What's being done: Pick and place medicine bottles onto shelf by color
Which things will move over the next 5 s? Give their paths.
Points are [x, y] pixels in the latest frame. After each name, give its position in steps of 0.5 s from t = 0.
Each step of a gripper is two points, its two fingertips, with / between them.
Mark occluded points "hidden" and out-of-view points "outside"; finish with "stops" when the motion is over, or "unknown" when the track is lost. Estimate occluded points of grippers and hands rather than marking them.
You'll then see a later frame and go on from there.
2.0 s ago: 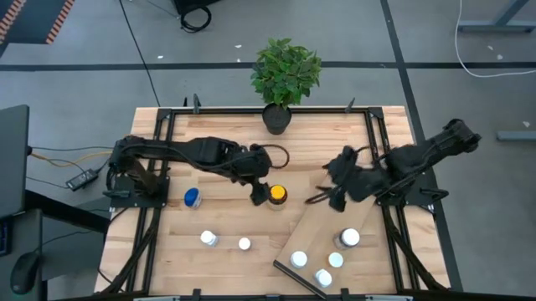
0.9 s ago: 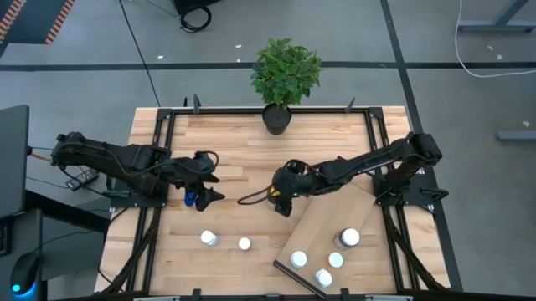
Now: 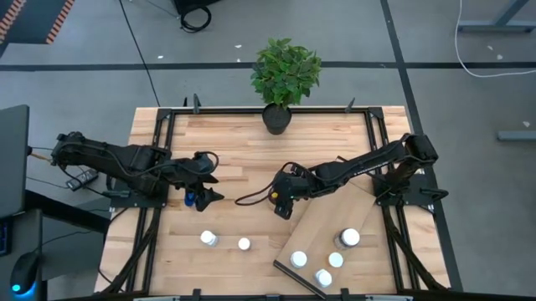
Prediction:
brown bottle with yellow cap: [277, 198] [292, 183] [325, 183] [345, 194] [356, 203] [358, 201] [358, 205] stops
robot's left gripper: [219, 183]/[224, 197] [219, 183]/[224, 197] [219, 183]/[225, 197] [219, 183]/[225, 197] [219, 183]/[225, 197] [219, 184]/[226, 196] [220, 184]/[228, 195] [220, 189]/[226, 202] [216, 192]/[220, 205] stops
robot's right gripper: [274, 198]/[279, 187] [289, 185]/[296, 175] [322, 185]/[331, 177] [345, 192]/[356, 186] [355, 204]/[366, 198] [356, 203]/[366, 195] [357, 206]/[369, 196] [357, 213]/[369, 201] [358, 214]/[370, 201] [358, 213]/[370, 199] [359, 210]/[372, 197]

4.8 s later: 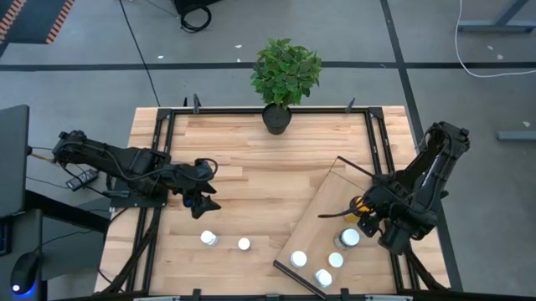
white bottle with blue cap: [193, 199] [193, 199] [193, 199] [193, 199] [193, 199] [199, 201] [225, 191] [272, 182] [305, 180] [316, 188] [312, 210]
robot's left gripper: [217, 193]/[221, 207] [213, 200]/[217, 214] [181, 191]/[195, 201] [180, 196]/[195, 205] [190, 191]/[204, 199] [191, 197]/[201, 203] [216, 189]/[223, 194] [269, 174]/[274, 182] [302, 174]/[305, 184] [311, 177]/[315, 186] [308, 204]/[310, 214]
robot's right gripper: [361, 212]/[373, 199] [357, 214]/[369, 201] [339, 193]/[351, 178] [336, 186]/[348, 170] [337, 186]/[348, 171] [336, 184]/[347, 169] [335, 181]/[347, 165] [346, 172]/[356, 157] [359, 166]/[366, 152] stops

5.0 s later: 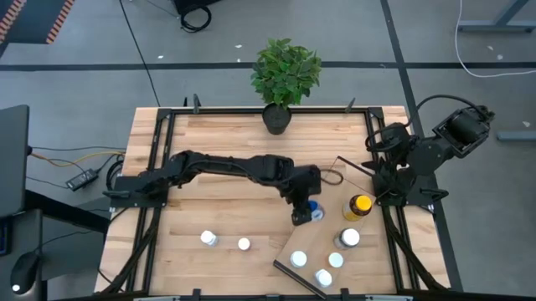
white bottle with blue cap: [312, 210] [309, 218] [307, 223] [307, 222] [307, 221] [307, 223] [306, 226] [306, 229] stops
robot's left gripper: [308, 204]/[310, 214] [303, 223]/[306, 233] [302, 218]/[308, 227] [300, 219]/[305, 229] [302, 214]/[304, 225] [306, 215]/[305, 228] [308, 215]/[304, 228] [316, 225]/[312, 237] [309, 212]/[306, 223] [297, 207]/[297, 212] [303, 222]/[303, 222]
robot's right gripper: [362, 164]/[367, 150] [362, 165]/[366, 151] [363, 167]/[366, 152] [364, 170]/[367, 154] [364, 170]/[367, 154] [364, 170]/[367, 155] [361, 171]/[366, 157] [358, 174]/[363, 160] stops

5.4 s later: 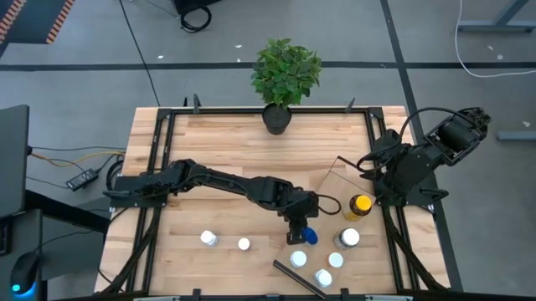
pink-labelled bottle with white cap: [245, 243] [245, 243] [245, 243] [245, 243] [245, 243] [245, 243] [245, 243] hidden [247, 242] [250, 234] [261, 214]
robot's left gripper: [306, 225]/[306, 225] [291, 224]/[291, 225] [295, 232]/[295, 232] [301, 232]/[301, 233] [295, 224]/[296, 225] [264, 228]/[265, 239] [247, 232]/[248, 253] [241, 235]/[242, 255] [248, 237]/[249, 251] [251, 231]/[251, 243] [269, 204]/[268, 213]

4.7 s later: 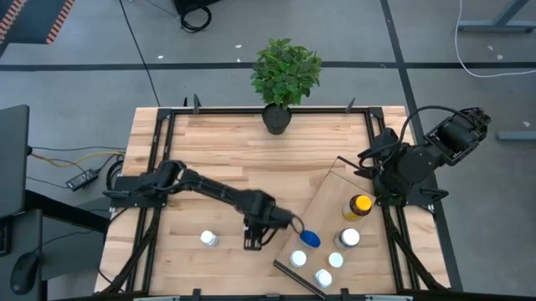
pink-labelled bottle with white cap: [252, 228] [266, 204] [276, 192] [278, 196] [277, 196] [276, 196] [276, 197] [276, 197] [279, 196] stops
robot's left gripper: [254, 226]/[254, 235] [280, 191]/[279, 200] [283, 190]/[282, 199] [286, 191]/[286, 201] [271, 184]/[272, 196] [268, 164]/[269, 175] [245, 141]/[247, 152] [246, 149]/[249, 161] [243, 159]/[247, 170] [243, 158]/[247, 168] [246, 165]/[251, 175]
robot's right gripper: [354, 173]/[358, 157] [352, 169]/[358, 156] [347, 169]/[355, 157] [341, 175]/[349, 162] [341, 175]/[349, 162] [311, 185]/[316, 171] [283, 200]/[285, 186] [268, 206]/[269, 193] [272, 205]/[272, 192] stops

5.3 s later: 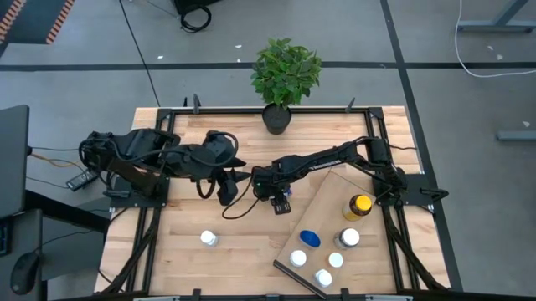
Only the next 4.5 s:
pink-labelled bottle with white cap: [281, 194] [283, 196] [284, 197] [285, 194] [290, 188] [306, 169] [321, 154] [332, 144] [326, 140] [319, 138]
robot's left gripper: [246, 165]/[250, 175] [246, 165]/[250, 175] [246, 166]/[250, 175] [246, 165]/[250, 175] [245, 165]/[249, 175] [245, 158]/[249, 169] [276, 145]/[282, 155] [314, 151]/[320, 158] [317, 138]/[330, 150] [307, 130]/[322, 145]
robot's right gripper: [273, 203]/[271, 193] [275, 205]/[271, 193] [278, 206]/[273, 193] [277, 207]/[273, 198] [275, 195]/[274, 187] [282, 169]/[285, 161] [317, 156]/[321, 149] [332, 138]/[334, 129] [329, 130]/[332, 123] [318, 132]/[322, 125]

